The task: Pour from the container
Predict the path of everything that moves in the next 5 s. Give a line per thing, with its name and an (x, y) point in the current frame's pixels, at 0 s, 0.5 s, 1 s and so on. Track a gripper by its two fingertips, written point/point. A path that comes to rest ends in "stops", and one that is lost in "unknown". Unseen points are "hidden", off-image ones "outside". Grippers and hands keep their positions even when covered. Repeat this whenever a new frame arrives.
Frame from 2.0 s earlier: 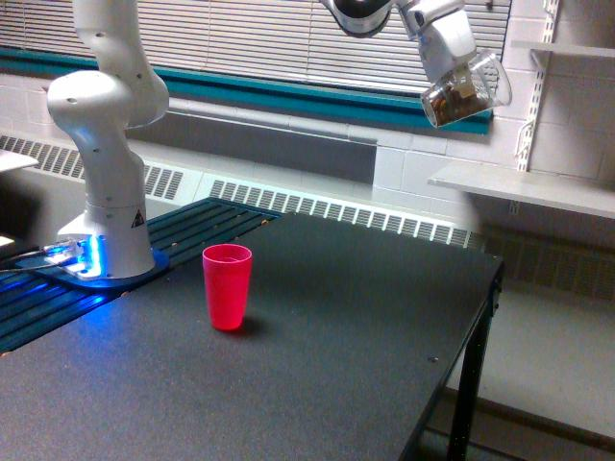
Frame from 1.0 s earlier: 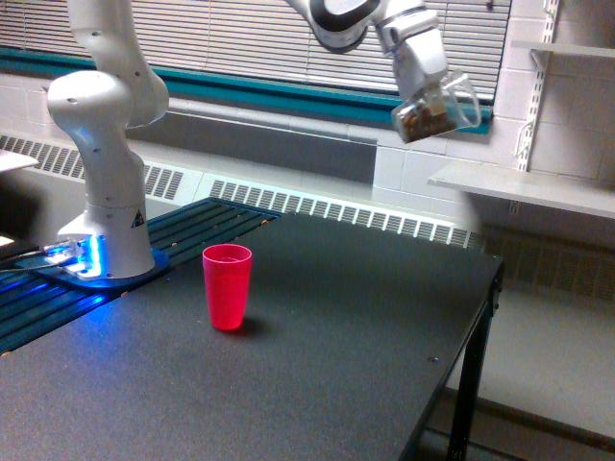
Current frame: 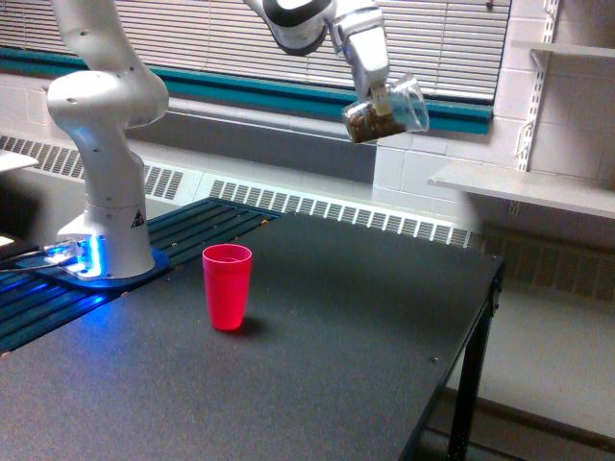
clear plastic cup: (386, 110) (363, 109) (340, 108) (321, 107) (302, 108) (286, 109) (277, 113) (269, 117) (260, 122) (250, 131) (244, 136)
brown nuts: (373, 124) (350, 122) (327, 121) (307, 119) (288, 120) (272, 121) (263, 123) (256, 126) (248, 130) (239, 137) (235, 142)
white robot gripper: (382, 114)/(383, 106) (358, 112)/(363, 105) (334, 110)/(342, 104) (313, 108)/(326, 104) (290, 110)/(308, 106) (272, 110)/(295, 109) (260, 114)/(286, 114) (249, 118)/(279, 120) (238, 123)/(271, 127) (225, 131)/(260, 135) (219, 137)/(255, 140)

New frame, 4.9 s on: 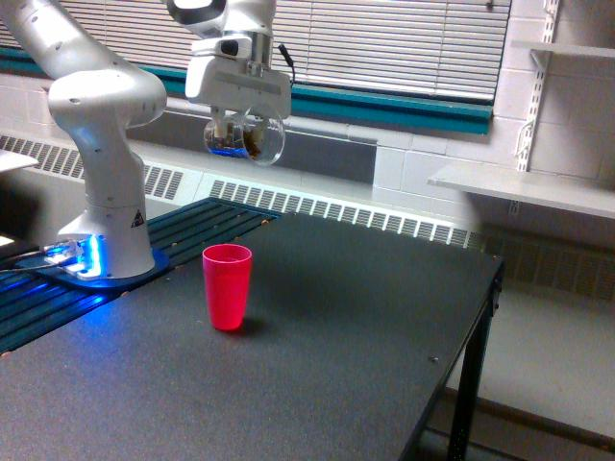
clear plastic cup: (245, 135) (240, 140) (234, 144) (230, 149) (228, 151) (225, 156) (223, 161) (221, 166) (219, 170) stops
brown nuts: (235, 141) (233, 146) (228, 150) (225, 155) (224, 158) (222, 163) (221, 169) (220, 175) (219, 180) stops
white robot gripper: (220, 135)/(256, 139) (215, 141)/(252, 145) (209, 145)/(247, 148) (205, 150)/(243, 152) (202, 153)/(241, 154) (199, 157)/(239, 158) (197, 162)/(238, 163) (195, 167)/(236, 166) (192, 171)/(232, 170) stops

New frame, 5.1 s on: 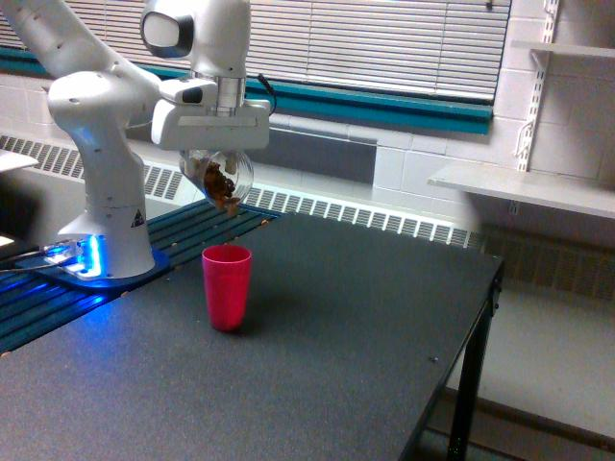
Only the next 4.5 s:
clear plastic cup: (216, 173) (213, 176) (210, 179) (209, 177) (207, 176) (205, 180) (204, 186) (202, 192) (203, 196) (205, 201)
brown nuts: (217, 183) (214, 188) (213, 198) (212, 198) (210, 198) (207, 202) (205, 208) (202, 213) (206, 223) (211, 234)
white robot gripper: (190, 175)/(231, 173) (186, 177)/(227, 175) (184, 180)/(224, 179) (181, 178)/(222, 178) (179, 177)/(220, 177) (177, 181)/(218, 181) (176, 185)/(216, 186) (174, 190)/(215, 191) (176, 195)/(216, 196) (178, 199)/(217, 200)

